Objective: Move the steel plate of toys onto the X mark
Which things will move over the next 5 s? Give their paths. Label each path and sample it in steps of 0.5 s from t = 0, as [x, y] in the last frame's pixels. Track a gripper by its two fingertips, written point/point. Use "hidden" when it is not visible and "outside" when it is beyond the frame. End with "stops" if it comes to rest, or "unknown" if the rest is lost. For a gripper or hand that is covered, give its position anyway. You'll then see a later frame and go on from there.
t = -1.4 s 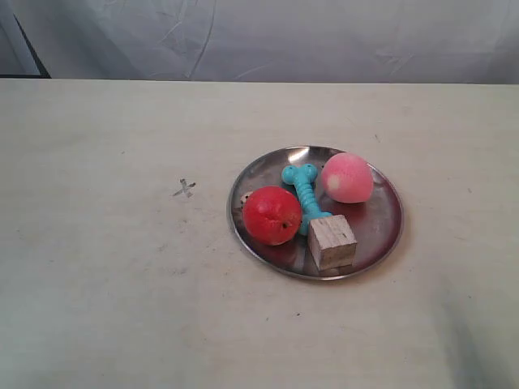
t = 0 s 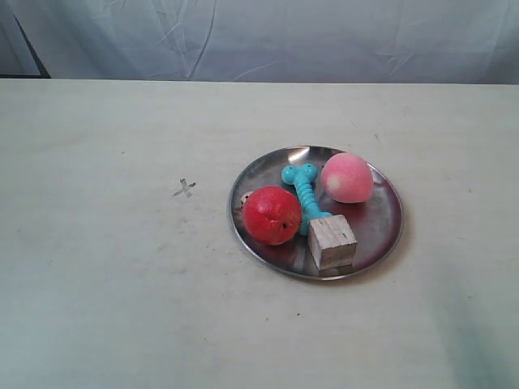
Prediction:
robot's left gripper: outside outside outside [101, 200]/[102, 200] [141, 183]/[141, 183] [183, 129]/[183, 130] [216, 126]/[239, 137] [241, 147]/[259, 163] [242, 168]/[265, 182] [232, 174]/[257, 182] [245, 178]/[271, 183]
robot's right gripper: outside outside outside [465, 89]/[465, 89] [430, 134]/[430, 134] [438, 239]/[438, 239] [413, 219]/[447, 257] [412, 227]/[444, 266] [409, 228]/[443, 266] [410, 229]/[444, 266] [416, 237]/[451, 274]

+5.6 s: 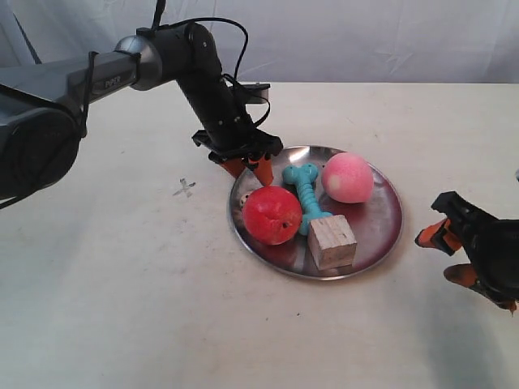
round steel plate of toys: [315, 212] [315, 212] [315, 212] [315, 212] [315, 212] [314, 212] [311, 211] [306, 214] [303, 227] [282, 200] [236, 181]
robot's left gripper: [246, 179]/[271, 183] [245, 178]/[270, 183] [244, 178]/[270, 183] [244, 179]/[269, 182] [244, 180]/[269, 183] [244, 180]/[269, 184] [246, 184]/[251, 185] [242, 179]/[248, 181] [230, 195]/[237, 198] [220, 173]/[226, 175] [155, 151]/[160, 153]
robot's right gripper: [423, 238]/[458, 274] [368, 208]/[401, 234] [397, 211]/[433, 234] [385, 217]/[418, 241] [379, 213]/[412, 236] [365, 216]/[390, 232] [378, 227]/[383, 230] [372, 234]/[376, 237] [379, 234]/[382, 236] [369, 230]/[370, 232] [306, 185]/[307, 187]

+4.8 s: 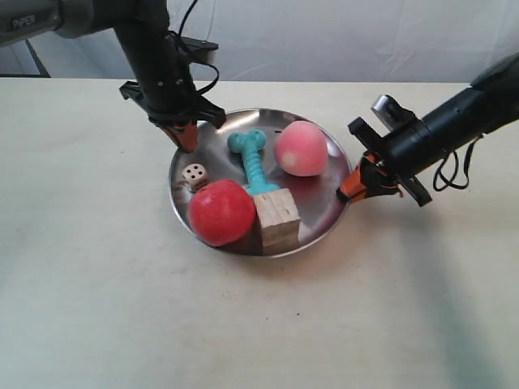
round steel plate of toys: [261, 182] [198, 180] [199, 190] [200, 196] stops
robot's left gripper: [187, 147]/[192, 149] [128, 153]/[134, 155] [130, 176]/[136, 177] [114, 174]/[139, 179] [77, 120]/[105, 126] [47, 53]/[47, 53] outside outside stops
robot's right gripper: [337, 197]/[339, 199] [275, 185]/[276, 186] [277, 194]/[279, 195] [266, 188]/[284, 198] [292, 172]/[316, 184] outside [406, 198]/[407, 198] [447, 177]/[448, 177] outside outside outside

